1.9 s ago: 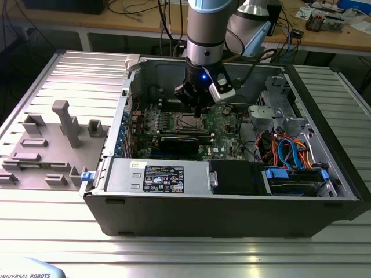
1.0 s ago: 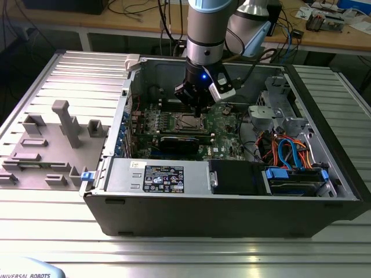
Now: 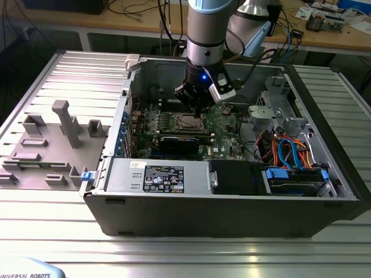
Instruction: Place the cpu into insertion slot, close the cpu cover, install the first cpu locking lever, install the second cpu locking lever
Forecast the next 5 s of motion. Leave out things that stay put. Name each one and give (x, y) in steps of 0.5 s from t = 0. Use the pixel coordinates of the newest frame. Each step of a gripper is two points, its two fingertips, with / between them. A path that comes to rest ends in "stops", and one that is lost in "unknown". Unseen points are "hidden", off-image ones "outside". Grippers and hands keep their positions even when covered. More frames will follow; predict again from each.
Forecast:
gripper: (198, 116)/(198, 116) (197, 116)/(197, 116) (197, 116)/(197, 116) (197, 116)/(197, 116) (197, 119)/(197, 119) (197, 121)/(197, 121) (196, 121)/(196, 121) (196, 123)/(196, 123) (193, 124)/(193, 124) (189, 123)/(189, 123) (188, 124)/(188, 124)

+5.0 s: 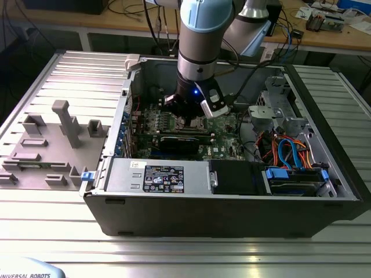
gripper: (188, 124)/(188, 124) (187, 125)/(186, 125) (182, 125)/(182, 125) (180, 126)/(180, 126) (180, 126)/(179, 126) (180, 126)/(179, 126) (180, 127)/(179, 127) (179, 128)/(179, 128) (178, 129)/(178, 129) (175, 130)/(175, 130) (175, 131)/(175, 131)

